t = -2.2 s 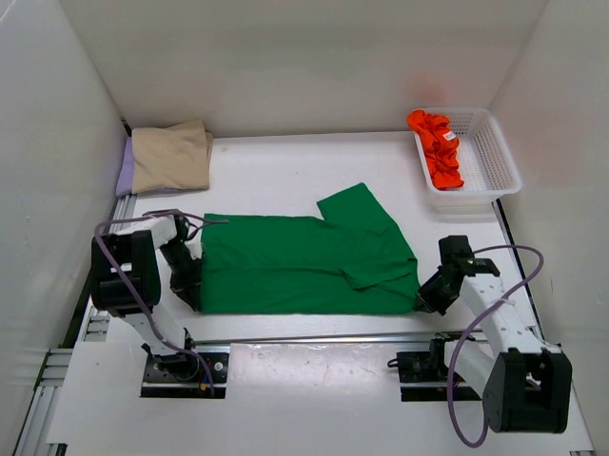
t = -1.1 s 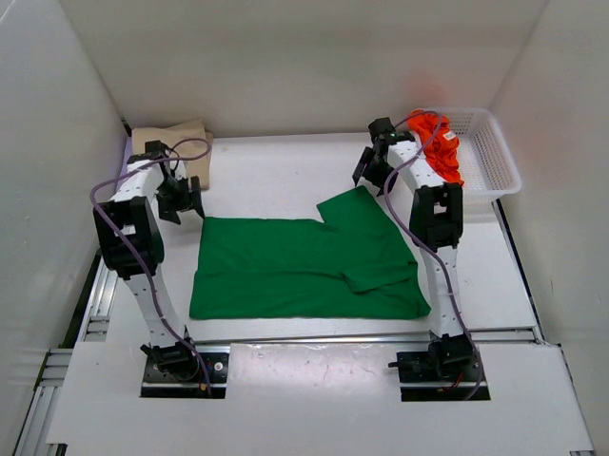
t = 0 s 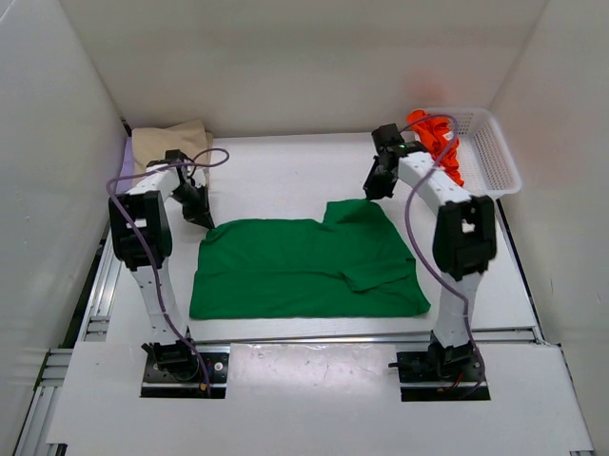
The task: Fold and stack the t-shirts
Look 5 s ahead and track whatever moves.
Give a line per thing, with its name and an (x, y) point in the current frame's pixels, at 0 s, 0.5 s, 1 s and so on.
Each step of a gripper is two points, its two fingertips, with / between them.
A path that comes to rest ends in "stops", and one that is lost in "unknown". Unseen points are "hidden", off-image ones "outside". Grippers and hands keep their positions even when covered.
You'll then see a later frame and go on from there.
green t-shirt: (315, 266) (309, 273) (312, 279) stops
robot's left gripper: (213, 228)/(214, 227) (202, 235)/(204, 235) (197, 248)/(199, 248) (193, 263)/(206, 264) (196, 240)/(211, 242) (201, 252)/(221, 257) (199, 264)/(210, 266) (202, 248)/(203, 248) (203, 248)/(204, 248) (198, 264)/(199, 265) (188, 272)/(196, 274)
robot's right gripper: (369, 197)/(369, 197) (391, 235)/(391, 235) (400, 258)/(400, 258) (399, 267)/(399, 267) (399, 270)/(399, 270) (401, 270)/(401, 270) (401, 270)/(401, 270) (402, 249)/(402, 249) (403, 240)/(403, 240) (404, 264)/(404, 264) (404, 266)/(404, 266)

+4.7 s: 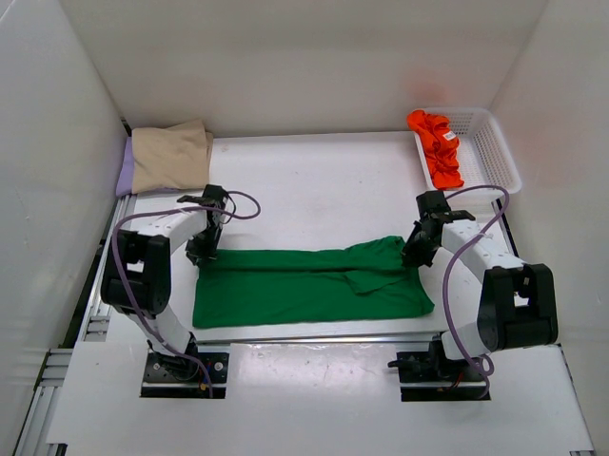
green t-shirt: (314, 283) (315, 284) (315, 284) (315, 284) (315, 284) (304, 271) (295, 264) (288, 259) (286, 249) (288, 236) (288, 228)
robot's left gripper: (194, 264)/(201, 265) (194, 261)/(203, 263) (240, 265)/(247, 270) (236, 260)/(249, 269) (189, 255)/(206, 260) (175, 274)/(194, 277) (173, 268)/(199, 267) (171, 280)/(196, 278) (143, 246)/(177, 238) (146, 243)/(178, 232) (120, 244)/(159, 233)
robot's right gripper: (404, 263)/(404, 263) (404, 267)/(404, 267) (404, 269)/(404, 269) (401, 268)/(416, 277) (395, 249)/(395, 249) (378, 216)/(378, 216) (345, 180)/(346, 180) (364, 227)/(364, 227) (334, 159)/(335, 160) (334, 140)/(346, 149) (326, 292)/(347, 298)

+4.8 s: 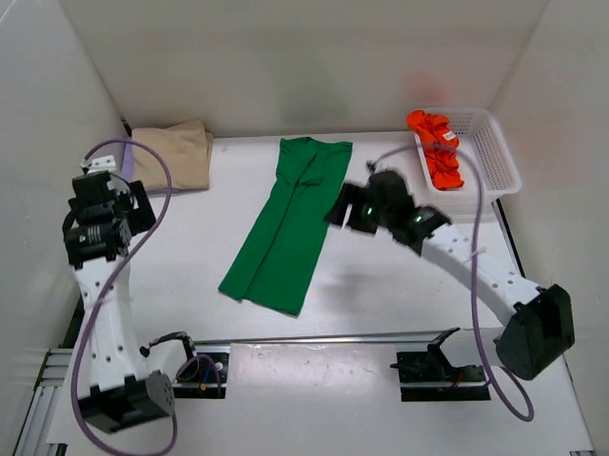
green t-shirt: (288, 228) (288, 228) (288, 228) (288, 228) (288, 228) (296, 227) (311, 232) (313, 233) (316, 227) (314, 209) (314, 199)
robot's left gripper: (105, 229)/(145, 218) (142, 277)/(178, 267) (139, 289)/(176, 279) (186, 240)/(219, 244) (188, 259)/(220, 263) (194, 261)/(225, 268) (255, 272)/(277, 287) (257, 309)/(275, 316) (281, 316)/(282, 317) (283, 248)/(284, 249) (281, 219)/(283, 220)
robot's right gripper: (325, 218)/(346, 223) (301, 298)/(318, 305) (312, 303)/(312, 303) (332, 300)/(344, 306) (294, 302)/(305, 309) (313, 306)/(313, 306) (345, 317)/(347, 318) (344, 314)/(354, 317) (349, 317)/(349, 317) (342, 223)/(342, 223) (347, 214)/(347, 214)

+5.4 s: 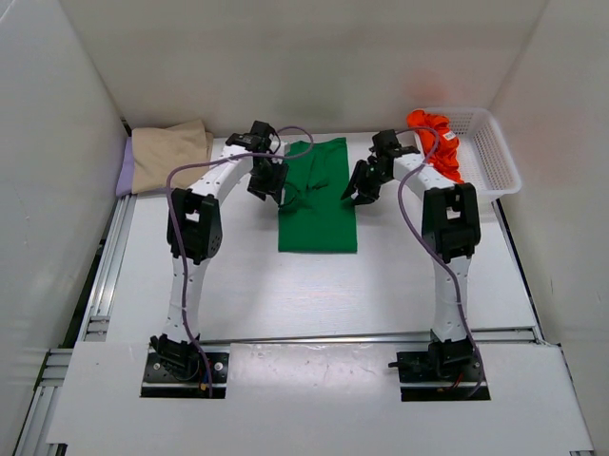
green t-shirt: (315, 197) (315, 197) (315, 197) (313, 204) (315, 238) (318, 255) stops
robot's left gripper: (264, 199)/(280, 202) (268, 220)/(285, 227) (274, 250)/(288, 254) (281, 250)/(283, 251) (257, 280)/(259, 281) (268, 236)/(270, 237) (273, 220)/(277, 222) (246, 202)/(263, 206) (294, 205)/(310, 210) (299, 221)/(308, 223) (304, 222)/(305, 222)
robot's right gripper: (342, 197)/(352, 203) (352, 227)/(366, 234) (346, 245)/(355, 250) (350, 247)/(350, 247) (355, 276)/(355, 276) (363, 262)/(363, 262) (364, 239)/(365, 240) (365, 209)/(378, 218) (363, 238)/(377, 246) (363, 238)/(370, 242) (366, 240)/(366, 240)

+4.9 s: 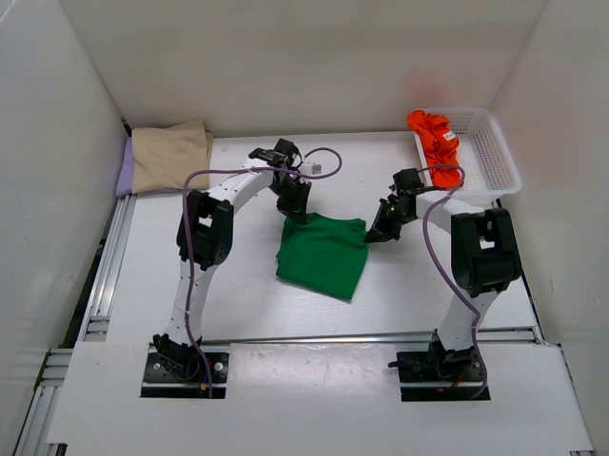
green t-shirt: (322, 255) (320, 250) (314, 249) (314, 248) (315, 246) (315, 245) (312, 241) (308, 240) (308, 240) (305, 237) (303, 235)
robot's left gripper: (305, 225)/(306, 225) (298, 210)/(299, 211) (282, 216)/(283, 217) (268, 210)/(278, 212) (281, 223)/(290, 225) (283, 220)/(284, 221) (273, 217)/(274, 217) (258, 209)/(274, 212) (265, 201)/(266, 201) (277, 216)/(280, 216) (250, 201)/(276, 206)
robot's right gripper: (365, 240)/(366, 240) (365, 234)/(365, 234) (357, 226)/(357, 226) (351, 221)/(351, 221) (351, 220)/(351, 220) (351, 218)/(351, 218) (347, 210)/(347, 210) (343, 196)/(352, 202) (342, 207)/(342, 207) (338, 206)/(338, 206) (345, 200)/(346, 200)

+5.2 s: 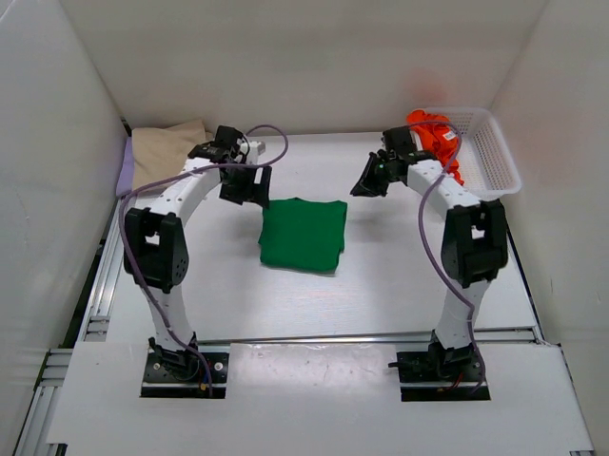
green t-shirt: (303, 235) (308, 234) (312, 232) (274, 206) (233, 177) (189, 163) (174, 164) stops
robot's left gripper: (244, 204)/(270, 208) (263, 237)/(280, 236) (282, 235)/(284, 234) (233, 202)/(235, 202) (201, 152)/(203, 153) (164, 143)/(166, 143) (138, 152)/(144, 151) (102, 173)/(128, 169) (150, 167)/(185, 164) (147, 175)/(182, 172) (123, 194)/(163, 187)
robot's right gripper: (351, 192)/(353, 193) (354, 236)/(356, 237) (354, 231)/(356, 232) (371, 228)/(373, 230) (375, 230)/(377, 231) (384, 241)/(386, 242) (385, 241)/(388, 242) (385, 190)/(403, 199) (439, 132)/(451, 153) (439, 150)/(439, 152) (484, 81)/(484, 81)

